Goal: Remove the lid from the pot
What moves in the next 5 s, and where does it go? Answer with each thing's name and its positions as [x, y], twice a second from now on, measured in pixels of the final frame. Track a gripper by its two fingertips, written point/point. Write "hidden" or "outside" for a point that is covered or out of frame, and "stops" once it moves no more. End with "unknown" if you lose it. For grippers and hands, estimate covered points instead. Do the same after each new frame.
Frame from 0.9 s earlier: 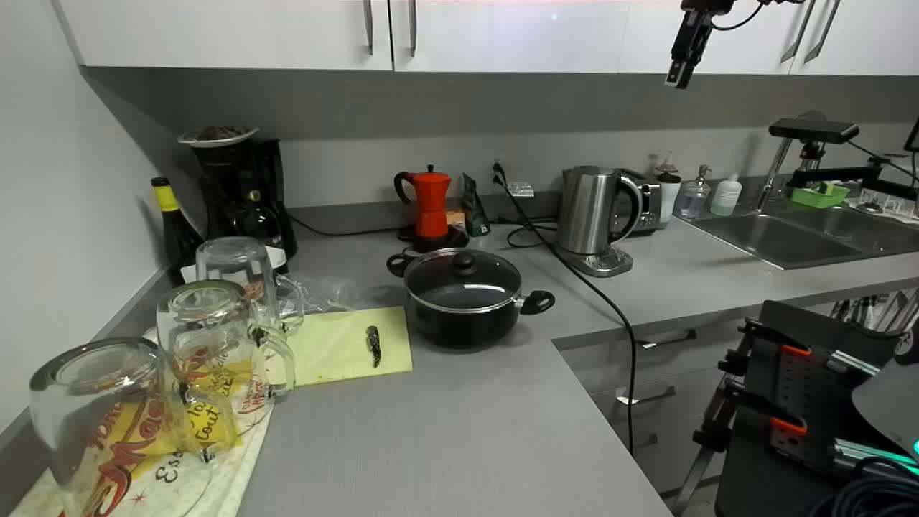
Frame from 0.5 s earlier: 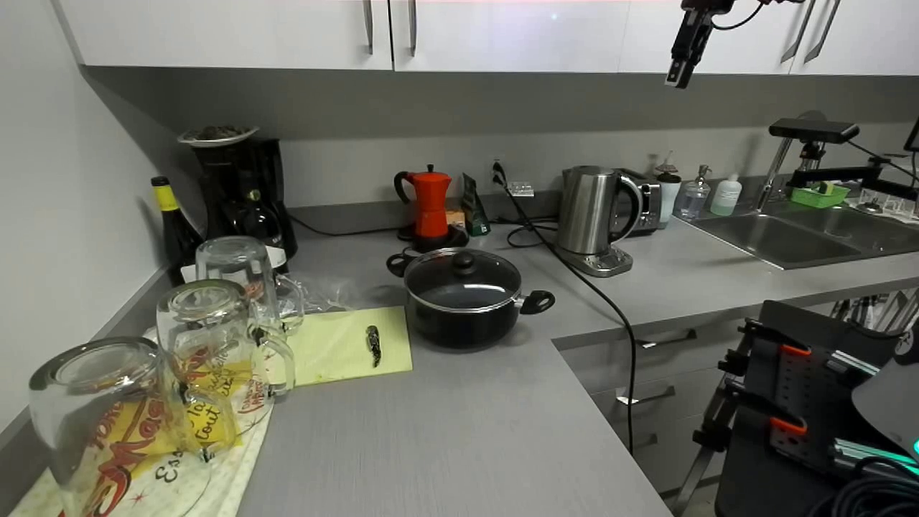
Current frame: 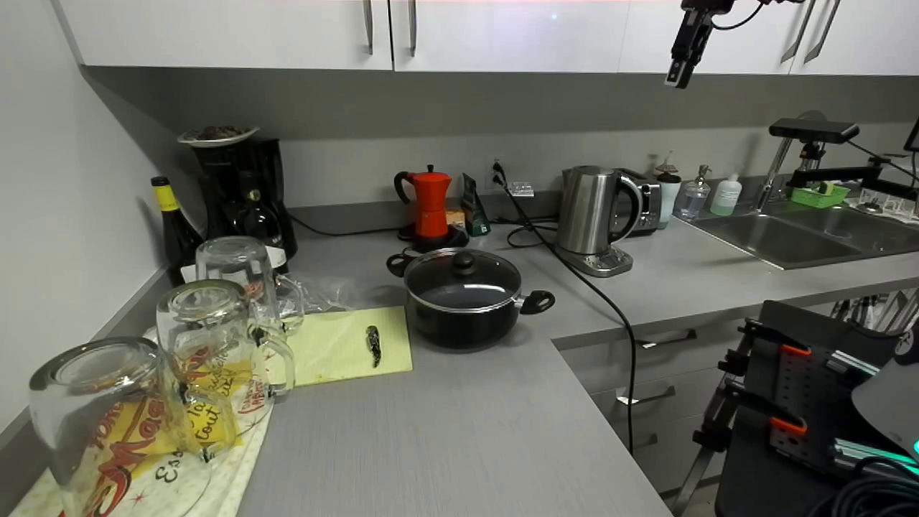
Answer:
gripper: [680, 87]/[670, 87] [680, 87]/[670, 87] [661, 88]/[652, 90] [611, 95]/[604, 102] [561, 111]/[556, 124] [518, 135]/[514, 151] [481, 158]/[476, 175] [464, 184]/[460, 202] [464, 209]/[460, 227] [466, 234]/[464, 253] [467, 245]/[465, 265]

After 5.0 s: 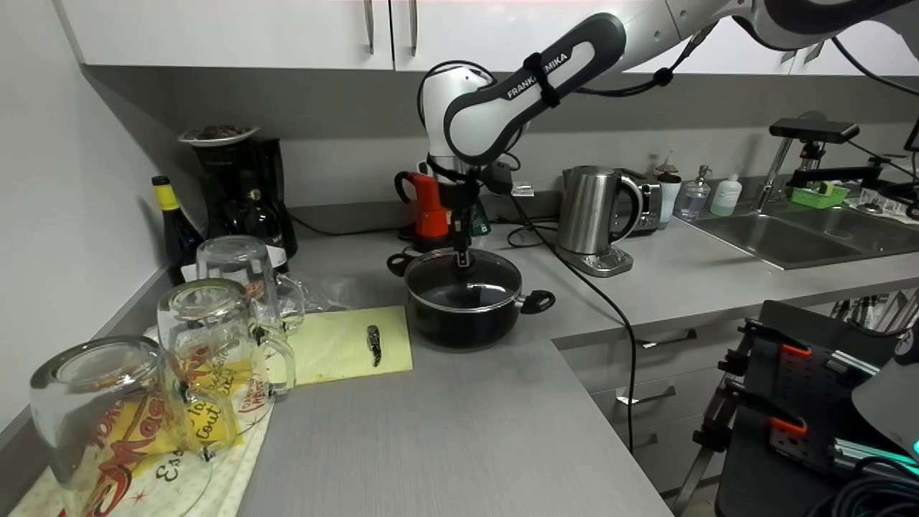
glass pot lid with black knob: [462, 279] [462, 279] [462, 277] [461, 269] [468, 256] [476, 242] [481, 272] [476, 323] [479, 371] [487, 411] [493, 429]
gripper: [467, 245]/[465, 265] [466, 249]/[465, 267] [465, 257]/[464, 267] [464, 251]/[463, 261] [461, 223]/[461, 234] [473, 217]/[478, 230] [476, 246]/[487, 261] [468, 293]/[484, 310] [471, 339]/[490, 357] [479, 379]/[499, 398] [484, 395]/[504, 414]

